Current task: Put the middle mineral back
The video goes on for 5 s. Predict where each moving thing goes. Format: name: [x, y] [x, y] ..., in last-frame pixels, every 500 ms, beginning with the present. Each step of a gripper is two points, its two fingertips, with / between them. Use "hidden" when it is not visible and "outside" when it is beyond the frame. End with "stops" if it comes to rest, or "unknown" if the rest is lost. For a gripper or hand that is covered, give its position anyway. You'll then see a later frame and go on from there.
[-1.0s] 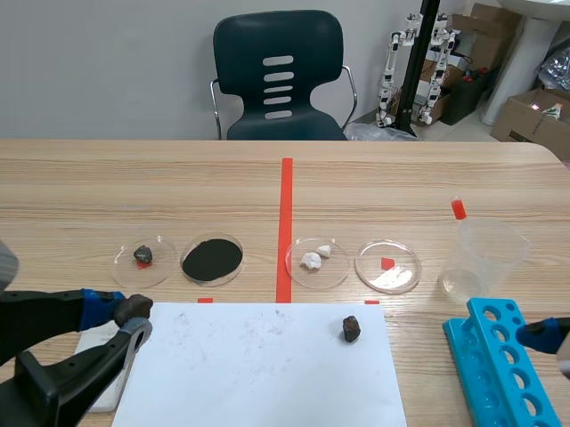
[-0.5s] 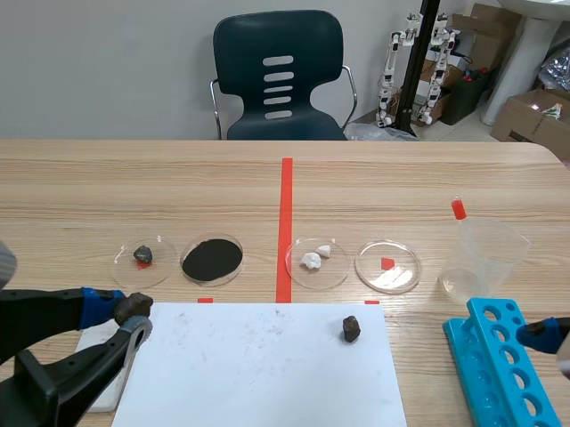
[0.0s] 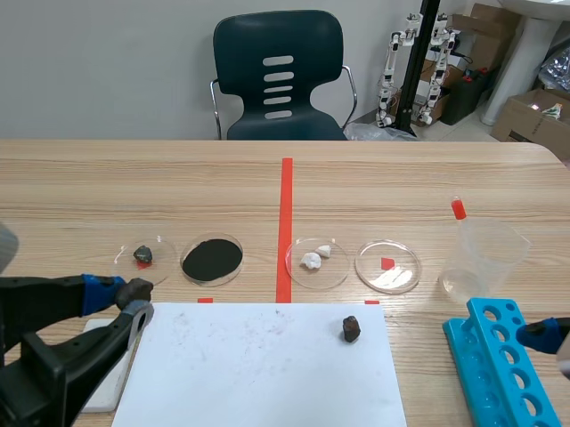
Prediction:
dark brown mineral: [134, 294] [200, 288] hidden hidden hidden hidden [251, 327] stops
robot's left gripper: [122, 297]/[136, 308] [193, 294]/[206, 302] [212, 299]/[224, 301] [228, 319]/[240, 320] [242, 328]/[254, 328] [235, 323]/[273, 324] [203, 300]/[281, 301] [184, 306]/[264, 309] stops

